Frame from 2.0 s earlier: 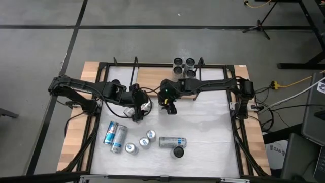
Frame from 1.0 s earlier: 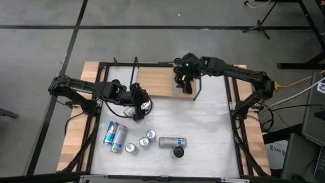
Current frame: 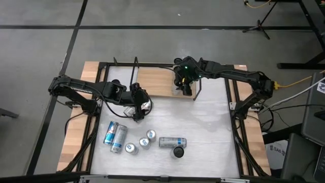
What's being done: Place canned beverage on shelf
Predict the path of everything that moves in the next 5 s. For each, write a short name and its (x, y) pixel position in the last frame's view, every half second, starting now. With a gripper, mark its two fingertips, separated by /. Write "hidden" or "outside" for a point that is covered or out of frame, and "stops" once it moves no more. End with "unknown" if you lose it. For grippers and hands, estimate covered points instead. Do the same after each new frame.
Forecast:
robot's left gripper: (147, 97)/(149, 110) (147, 97)/(149, 110) (147, 97)/(149, 110) (147, 97)/(149, 110) (147, 97)/(149, 110) (148, 97)/(150, 110) (148, 97)/(150, 110) (148, 97)/(150, 110) (148, 98)/(151, 110) (160, 116)/(160, 130) (165, 126)/(164, 140)
robot's right gripper: (176, 89)/(176, 81) (176, 89)/(176, 81) (176, 89)/(176, 81) (176, 89)/(176, 81) (176, 89)/(176, 80) (174, 86)/(174, 76) (175, 90)/(173, 80) (176, 114)/(171, 104) (184, 136)/(175, 127) (190, 145)/(182, 134) (188, 157)/(179, 146)

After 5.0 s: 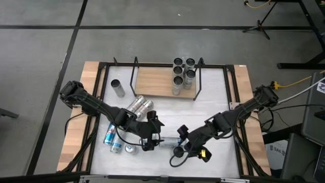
silver can with black top: (177, 152) (177, 152) (177, 152) (177, 152) (177, 152) (177, 152) (177, 152) (178, 153) (176, 145) (176, 128) (178, 112)
robot's left gripper: (165, 126)/(164, 140) (165, 126)/(164, 140) (165, 126)/(164, 140) (165, 126)/(164, 140) (165, 126)/(164, 140) (165, 126)/(165, 140) (166, 126)/(165, 140) (166, 126)/(165, 140) (165, 123)/(165, 138) (157, 104)/(159, 119) (157, 92)/(161, 106)
robot's right gripper: (188, 157)/(179, 146) (186, 156)/(177, 146) (183, 156)/(175, 146) (182, 158)/(174, 148) (182, 158)/(174, 148) (180, 160)/(172, 151) (179, 160)/(173, 153) (179, 161)/(173, 153) (177, 152)/(170, 143) (177, 136)/(172, 127) (180, 115)/(177, 106)

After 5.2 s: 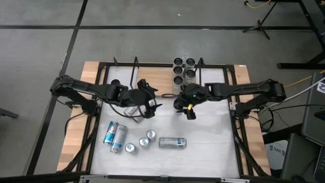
robot's left gripper: (158, 90)/(162, 103) (162, 91)/(166, 103) (164, 94)/(168, 106) (165, 94)/(169, 106) (165, 94)/(169, 106) (166, 98)/(170, 109) (171, 100)/(175, 111) (170, 95)/(175, 105) (168, 90)/(173, 100) (166, 91)/(170, 101) (167, 96)/(171, 107)
robot's right gripper: (176, 112)/(175, 103) (176, 107)/(177, 99) (175, 107)/(177, 99) (175, 107)/(177, 99) (176, 109)/(177, 100) (176, 110)/(178, 98) (183, 111)/(185, 99) (184, 115)/(184, 103) (186, 121)/(183, 109) (187, 120)/(184, 108) (185, 110)/(185, 97)

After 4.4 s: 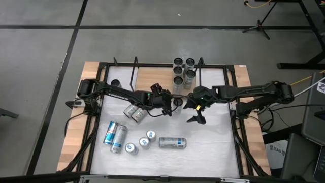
robot's left gripper: (166, 91)/(171, 101) (167, 95)/(171, 106) (168, 94)/(173, 105) (168, 91)/(173, 102) (167, 92)/(171, 103) (163, 92)/(167, 103) (159, 90)/(163, 103) (148, 87)/(152, 100) (149, 95)/(152, 107) stops
robot's right gripper: (187, 122)/(184, 110) (185, 110)/(185, 97) (184, 114)/(183, 102) (186, 119)/(183, 107) (186, 118)/(184, 106) (188, 115)/(186, 102) (185, 113)/(184, 100) (184, 111)/(182, 97) (181, 108)/(180, 94) (176, 108)/(175, 94) (174, 110)/(174, 96)

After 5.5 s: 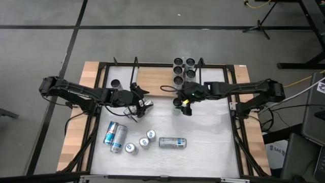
silver can with black top: (177, 107) (177, 107) (177, 107) (179, 106) (182, 104) (186, 97) (189, 89) stops
robot's right gripper: (175, 108)/(176, 95) (175, 110)/(176, 97) (174, 110)/(177, 98) (174, 108)/(177, 99) (177, 107)/(179, 100) (184, 99)/(186, 92) (187, 91)/(189, 83) stops

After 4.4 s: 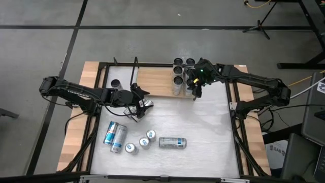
robot's right gripper: (188, 88)/(189, 81) (187, 89)/(188, 82) (186, 89)/(188, 82) (186, 89)/(188, 81) (186, 90)/(189, 80) (186, 90)/(188, 80) (190, 86)/(193, 76) (189, 97)/(189, 86) (187, 108)/(187, 96) (185, 105)/(187, 94) (185, 102)/(188, 91)

